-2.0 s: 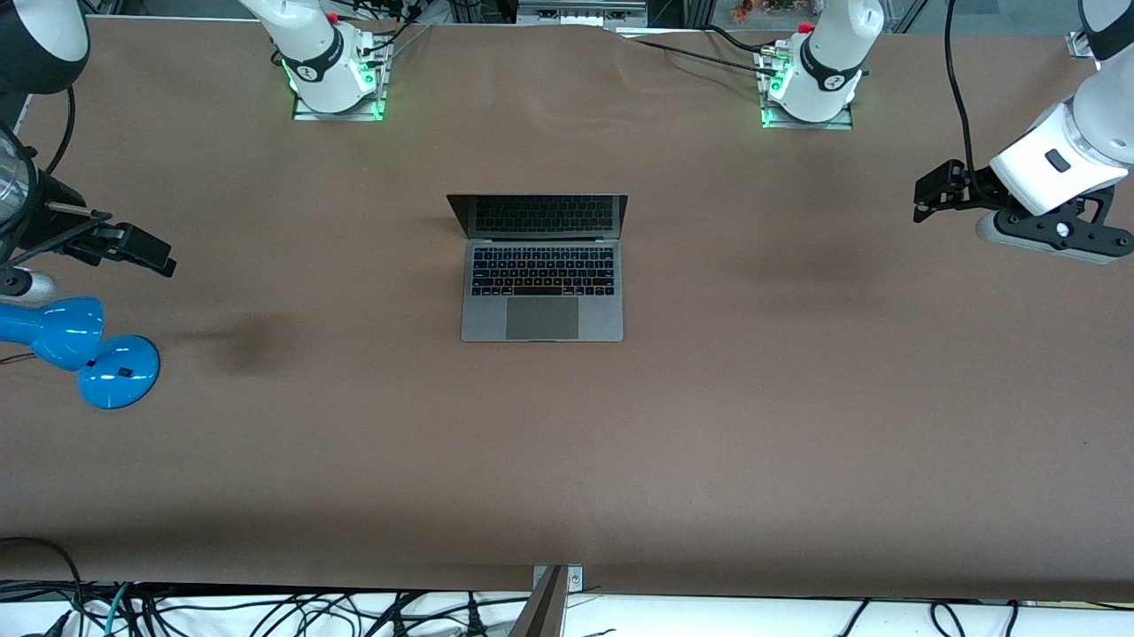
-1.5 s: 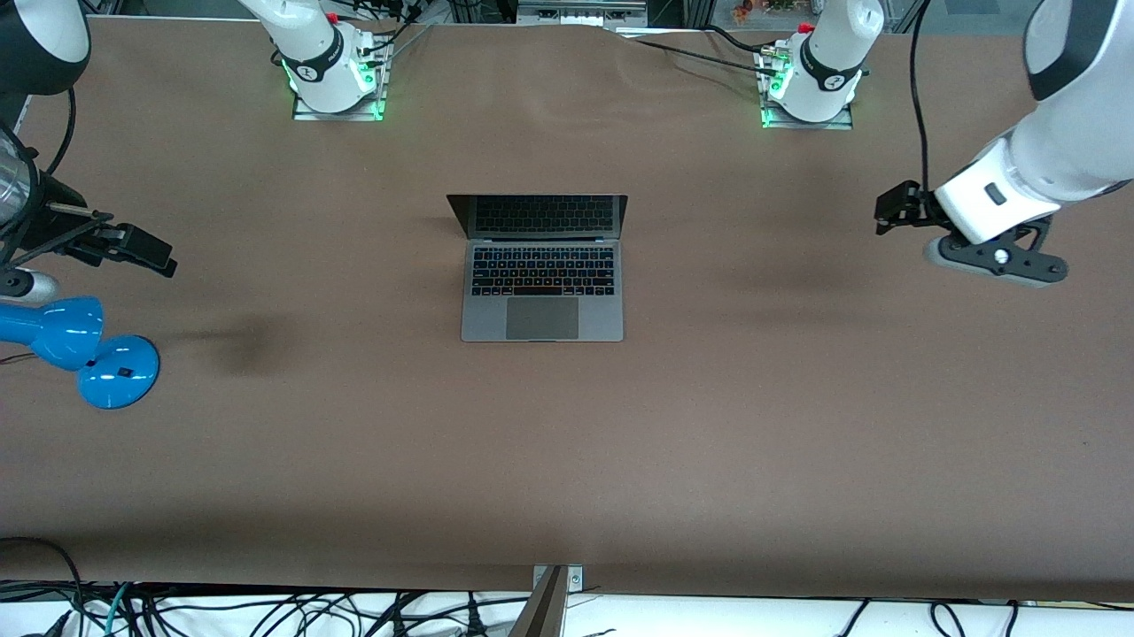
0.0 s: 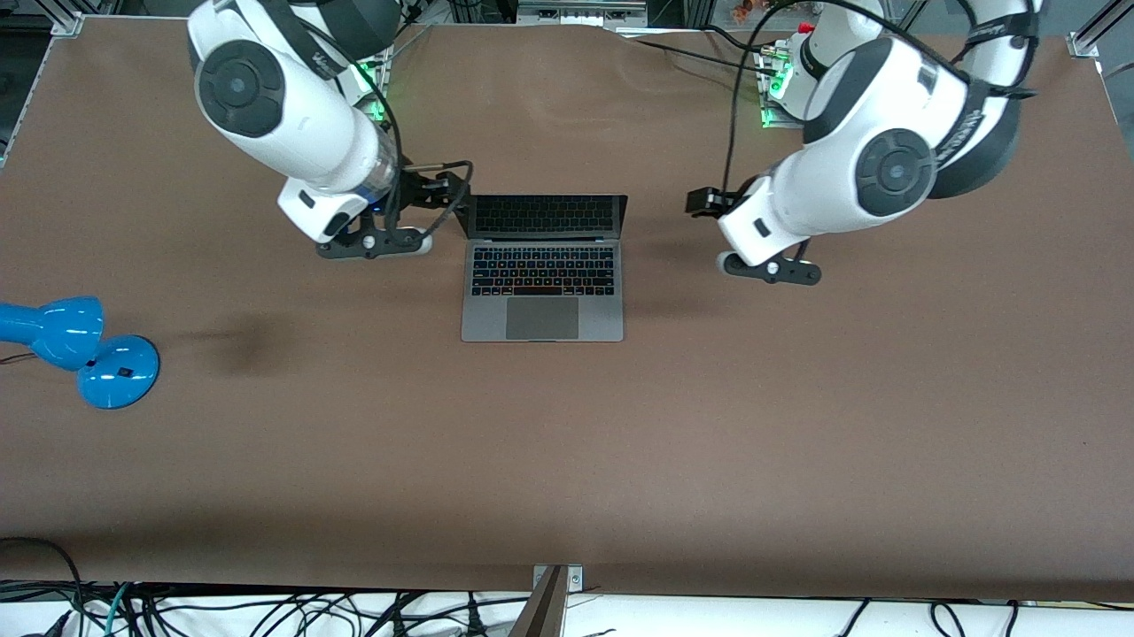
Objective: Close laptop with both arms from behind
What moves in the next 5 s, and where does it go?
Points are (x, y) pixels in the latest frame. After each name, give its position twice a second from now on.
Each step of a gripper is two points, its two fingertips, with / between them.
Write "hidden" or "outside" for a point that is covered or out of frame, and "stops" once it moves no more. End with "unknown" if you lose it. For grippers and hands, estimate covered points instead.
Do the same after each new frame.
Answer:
robot's left gripper: (695, 211)/(751, 219) (627, 194)/(671, 195) (612, 184)/(616, 183) (611, 186)/(612, 186) (611, 195)/(612, 195) (611, 207)/(612, 207) (611, 225)/(612, 225) (606, 245)/(607, 245) (605, 262)/(606, 262) (603, 277)/(603, 277) (602, 288)/(602, 288)
robot's right gripper: (399, 213)/(458, 208) (459, 185)/(479, 184) (462, 162)/(462, 162) (457, 163)/(458, 163) (462, 180)/(463, 180) (461, 195)/(462, 195) (470, 219)/(470, 219) (473, 242)/(473, 242) (458, 264)/(459, 264) (461, 281)/(461, 281) (463, 293)/(464, 293)

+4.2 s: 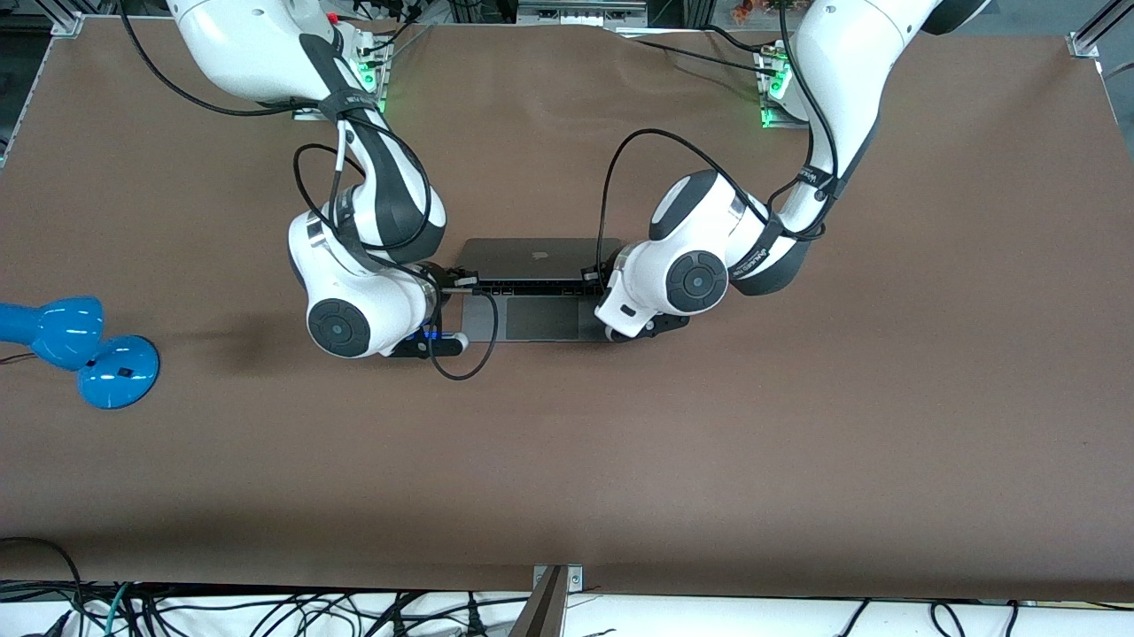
robot's left gripper: (604, 267)/(604, 267) (603, 281)/(603, 281) (606, 294)/(606, 294) (606, 302)/(606, 302) (608, 308)/(609, 308) (608, 312)/(608, 312) (600, 317)/(611, 314) (607, 319)/(652, 309) (683, 285)/(740, 279) (791, 262)/(852, 261) (823, 204)/(889, 205)
robot's right gripper: (458, 271)/(458, 271) (462, 286)/(462, 286) (465, 300)/(465, 300) (468, 312)/(469, 312) (469, 321)/(469, 321) (470, 328)/(471, 328) (472, 331)/(472, 330) (445, 353)/(474, 350) (366, 328)/(423, 319) (253, 276)/(318, 272) (150, 247)/(218, 246)

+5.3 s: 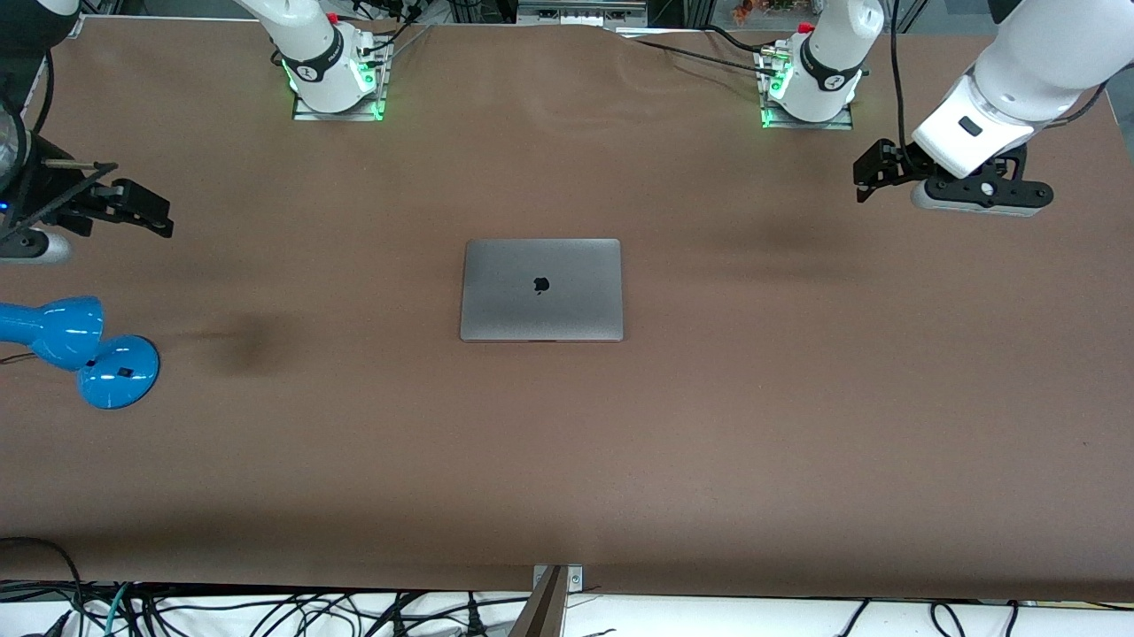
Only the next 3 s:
robot's left gripper: (858, 197)/(925, 202) (854, 206)/(922, 214) (852, 227)/(920, 234) (839, 243)/(905, 250) (828, 246)/(893, 254) (830, 230)/(893, 239) (841, 228)/(906, 236)
robot's right gripper: (96, 231)/(170, 232) (88, 220)/(163, 221) (111, 217)/(185, 217) stops

